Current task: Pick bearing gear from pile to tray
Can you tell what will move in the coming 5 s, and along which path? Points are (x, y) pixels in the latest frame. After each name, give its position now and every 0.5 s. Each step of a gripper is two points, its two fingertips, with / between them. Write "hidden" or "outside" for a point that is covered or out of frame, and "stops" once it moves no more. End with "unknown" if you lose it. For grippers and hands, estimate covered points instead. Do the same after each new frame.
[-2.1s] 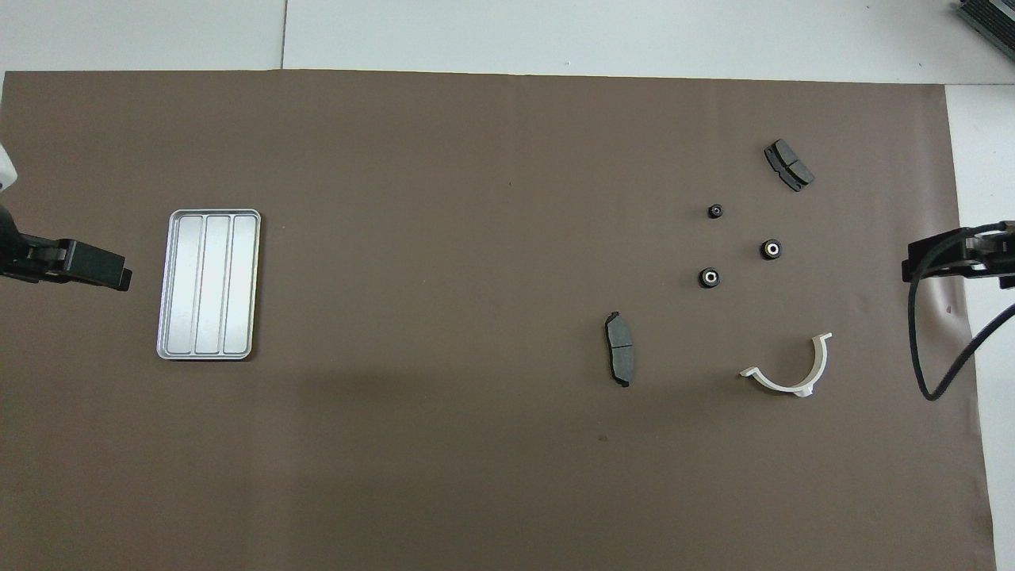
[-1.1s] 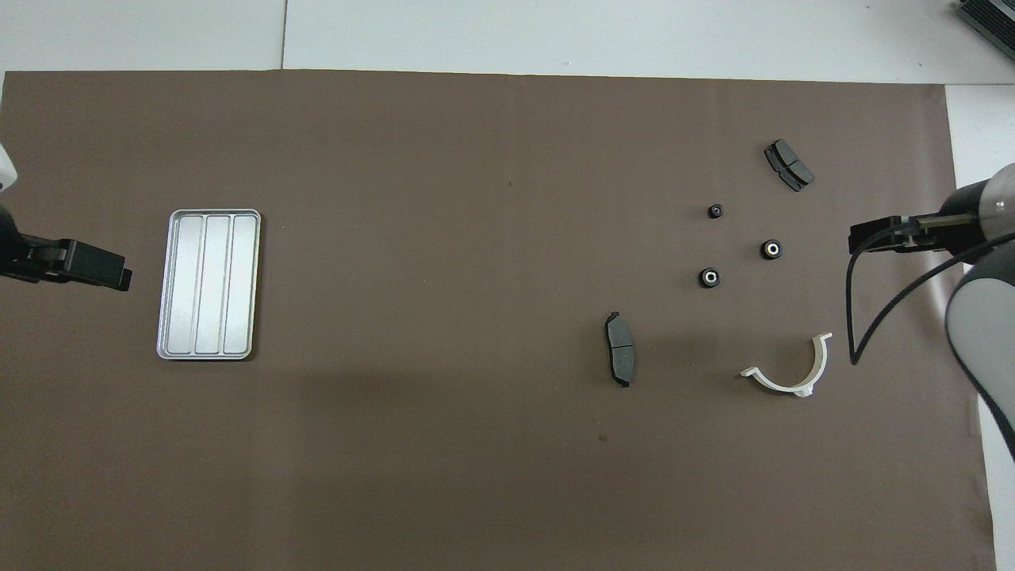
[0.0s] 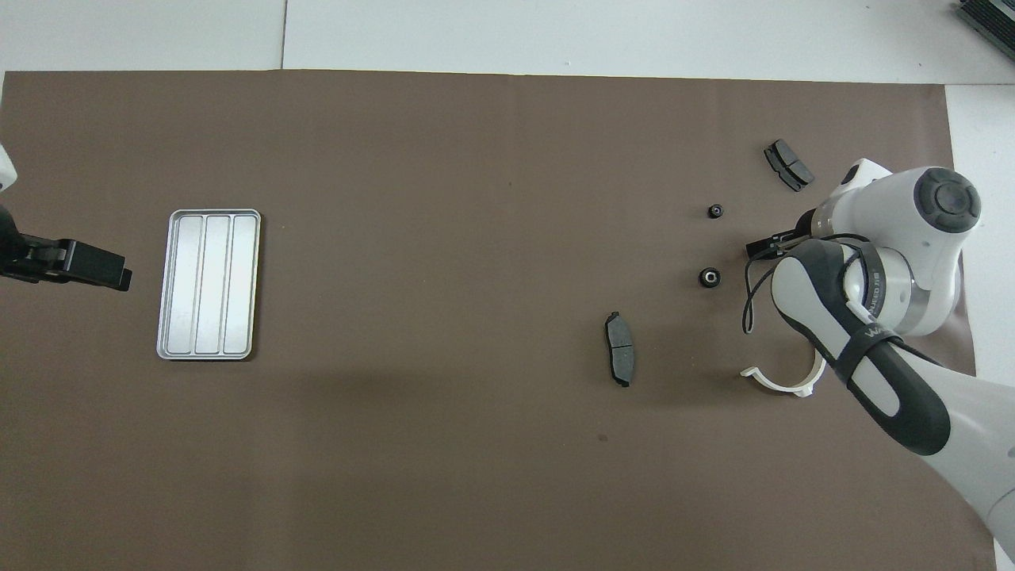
black bearing gear with silver hub: (771, 249) (771, 249) (771, 249) (757, 230) hidden hidden hidden hidden (449, 276) stops
robot's left gripper: (120, 279)/(34, 273) (120, 279)/(34, 273) (120, 279)/(34, 273) (120, 279)/(34, 273) (120, 279)/(34, 273) (120, 279)/(34, 273) (120, 279)/(34, 273) (120, 279)/(34, 273) (120, 279)/(34, 273) (120, 279)/(34, 273) (144, 275)/(59, 265)
robot's right gripper: (808, 237)/(757, 250) (789, 243)/(756, 252) (782, 245)/(763, 251) (768, 230)/(747, 233) (639, 205)/(617, 203) (502, 245)/(481, 240) (457, 267)/(437, 262) (470, 278)/(434, 270) (566, 229)/(509, 216) (724, 220)/(665, 223) (743, 263)/(692, 277)

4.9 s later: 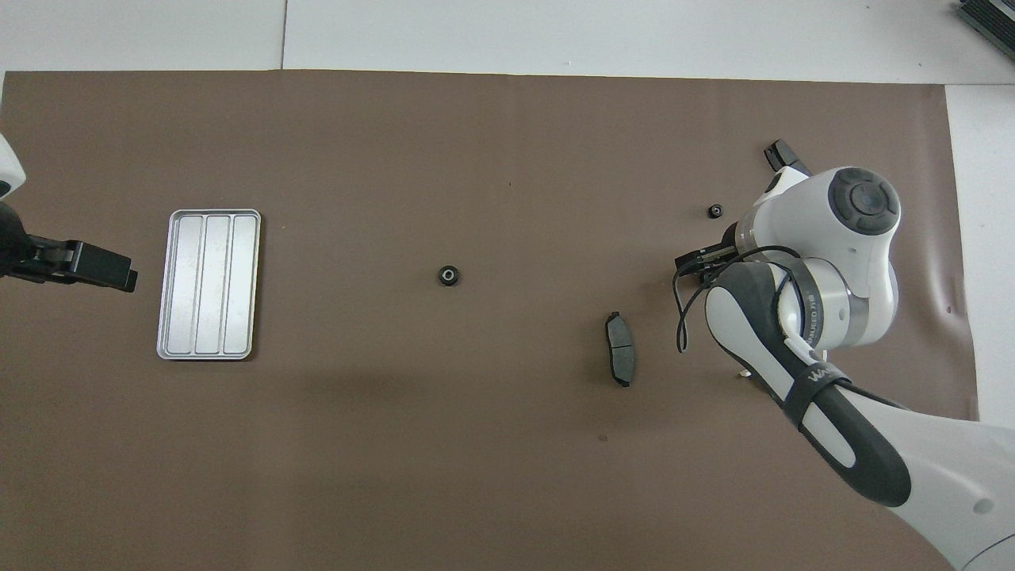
black bearing gear with silver hub: (449, 276) (449, 276) (449, 276) (449, 276) (449, 276) (449, 276) (420, 271) (344, 257) (230, 267) (151, 282) (165, 292)
black bearing gear with silver hub: hidden (709, 278) (709, 278) (712, 275) (716, 258) (708, 231) (692, 225) hidden hidden hidden (462, 241)
robot's left gripper: (125, 280)/(40, 273) (265, 262)/(188, 248) (382, 244)/(318, 235) (438, 236)/(381, 232) (468, 253)/(414, 250) (460, 265)/(428, 264) (447, 269)/(428, 269) (357, 244)/(336, 246) (241, 255)/(219, 254) (160, 271)/(139, 267) (176, 280)/(155, 276)
robot's right gripper: (739, 253)/(687, 266) (733, 280)/(690, 293) (727, 279)/(699, 288) (728, 281)/(710, 286) (728, 268)/(710, 271) (725, 238)/(704, 239) (707, 234)/(686, 234) (637, 227)/(616, 224) (493, 241)/(474, 237) (470, 247)/(452, 244) (519, 233)/(464, 223)

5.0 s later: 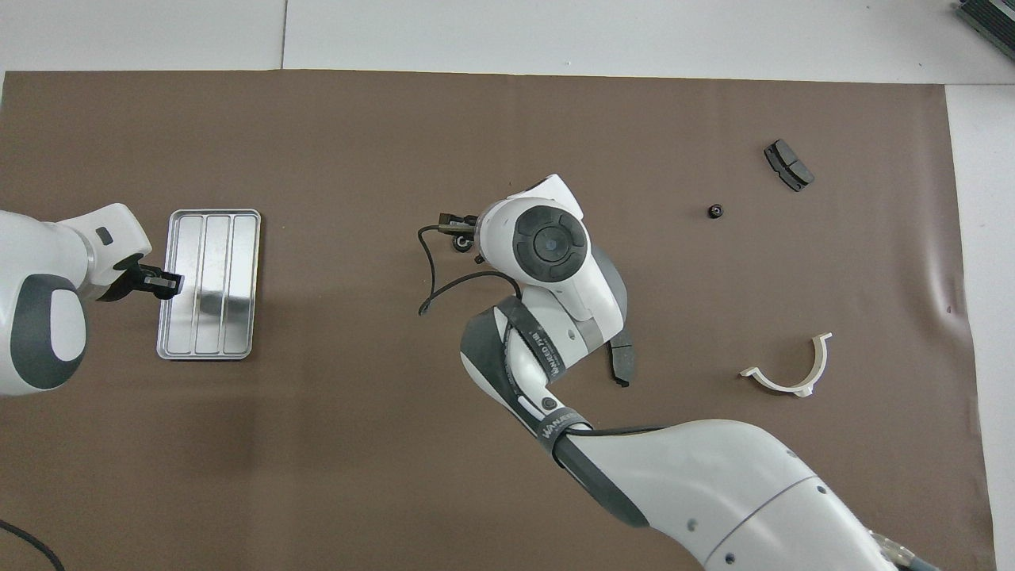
black bearing gear with silver hub: (165, 292) (188, 301) (190, 301) hidden (190, 301) (190, 301) (190, 301) (190, 301) (190, 301) hidden hidden
black bearing gear with silver hub: (462, 241) (462, 241) (462, 241) (462, 241) (462, 241) (462, 241) (462, 241) hidden hidden hidden (293, 239)
robot's left gripper: (176, 280)/(155, 276) (194, 292)/(161, 285) (229, 257)/(168, 245) (374, 248)/(313, 243) (467, 224)/(410, 225) (479, 217)/(425, 219) (478, 218)/(430, 219) (483, 228)/(438, 229) (476, 238)/(450, 239) (445, 237)/(425, 238) (335, 230)/(313, 230)
robot's right gripper: (519, 233)/(464, 223) (694, 184)/(634, 178) (775, 197)/(719, 205) (751, 211)/(704, 218) (731, 208)/(707, 211) (727, 209)/(704, 212) (721, 209)/(708, 211) (720, 203)/(707, 204) (705, 202)/(690, 201) (665, 192)/(651, 189) (557, 193)/(543, 189)

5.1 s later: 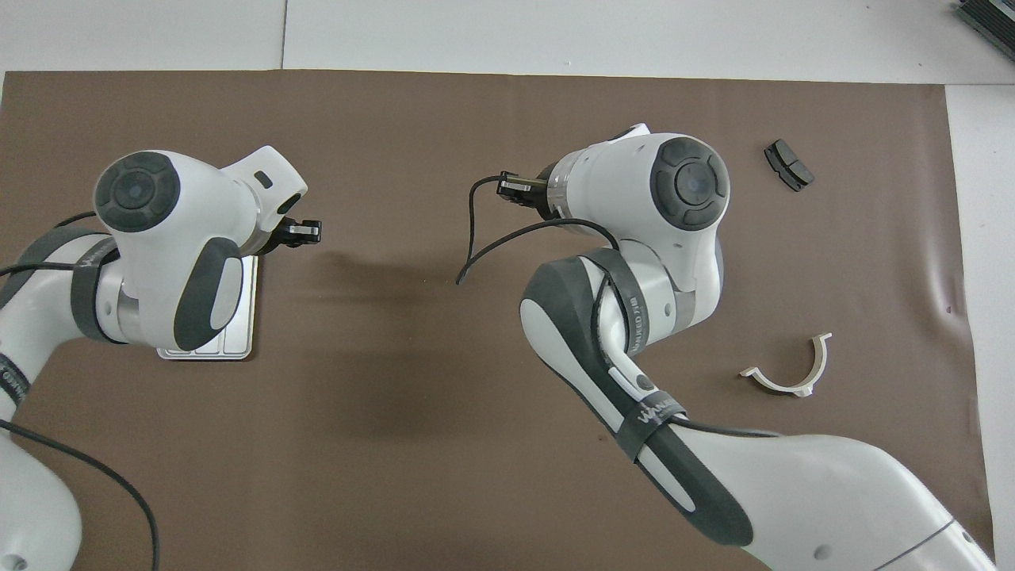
black bearing gear with silver hub: (293, 239) (213, 246) (198, 246) (195, 244) (195, 244) hidden (195, 244) stops
robot's left gripper: (296, 235)/(274, 234) (228, 241)/(205, 240) (205, 240)/(183, 241) (205, 235)/(168, 238) (244, 215)/(183, 213) (379, 208)/(318, 208) (471, 199)/(415, 207) (489, 209)/(441, 214) (487, 210)/(445, 215) (487, 218)/(445, 222) (489, 223)/(450, 226)
robot's right gripper: (529, 201)/(515, 197) (473, 233)/(459, 230) (523, 207)/(471, 201) (707, 172)/(644, 162) (841, 207)/(772, 197) (954, 235)/(876, 224) (969, 270)/(883, 261) (962, 286)/(875, 279) (976, 288)/(885, 281) stops

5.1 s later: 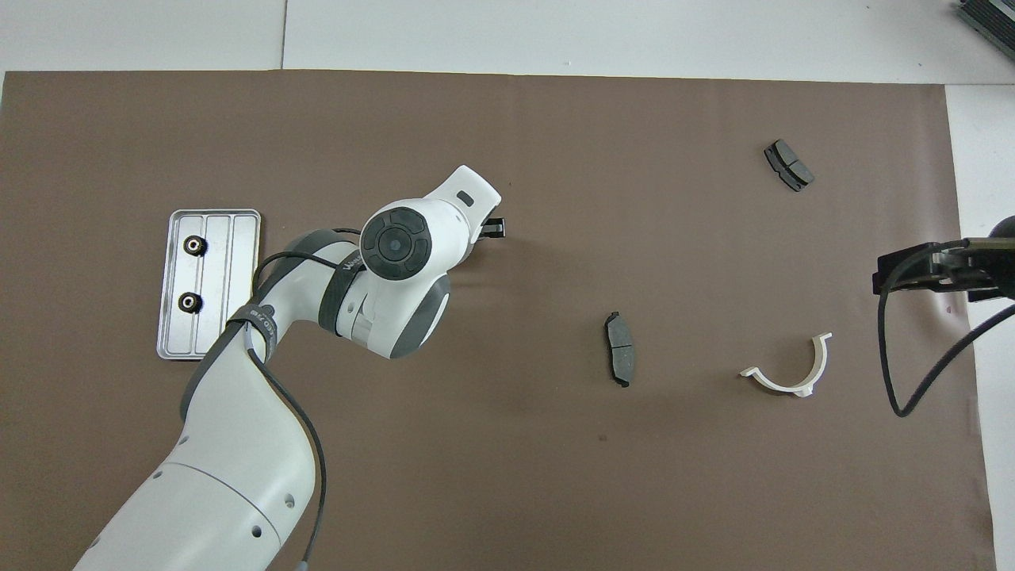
robot's left gripper: (488, 223)/(450, 226) (484, 227)/(449, 230) (480, 224)/(449, 226) (479, 223)/(453, 224) (475, 224)/(458, 224) (453, 214)/(440, 215) (339, 210)/(324, 210) (235, 243)/(220, 243) (216, 264)/(202, 265) (232, 270)/(199, 271) (235, 252)/(177, 251)

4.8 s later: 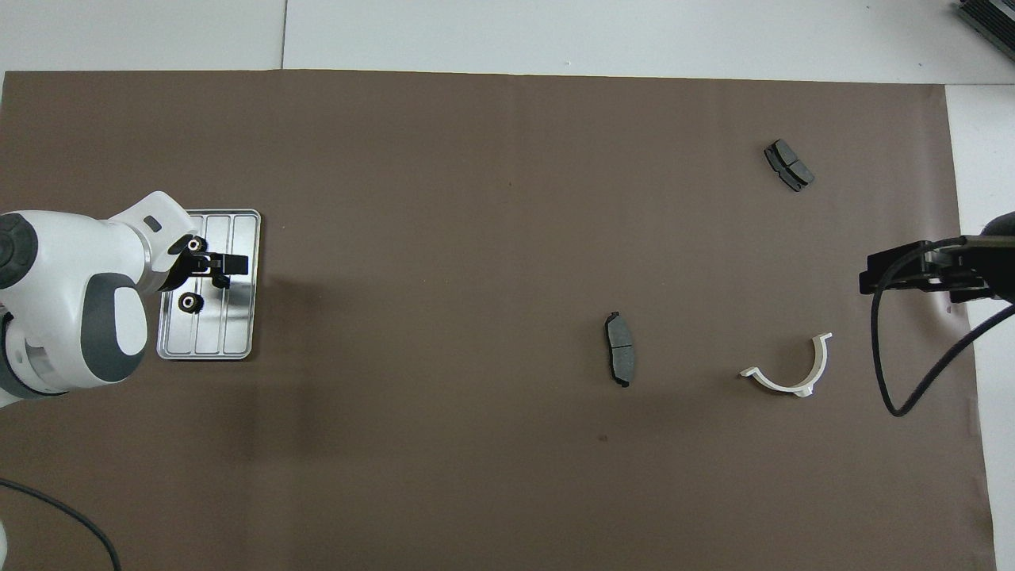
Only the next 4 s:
robot's left gripper: (240, 263)/(184, 263) (224, 243)/(161, 238) (166, 220)/(91, 209) (135, 239)/(54, 226) (125, 255)/(41, 241) (124, 254)/(40, 240) (130, 257)/(46, 243) (135, 266)/(50, 250) (135, 269)/(51, 257)

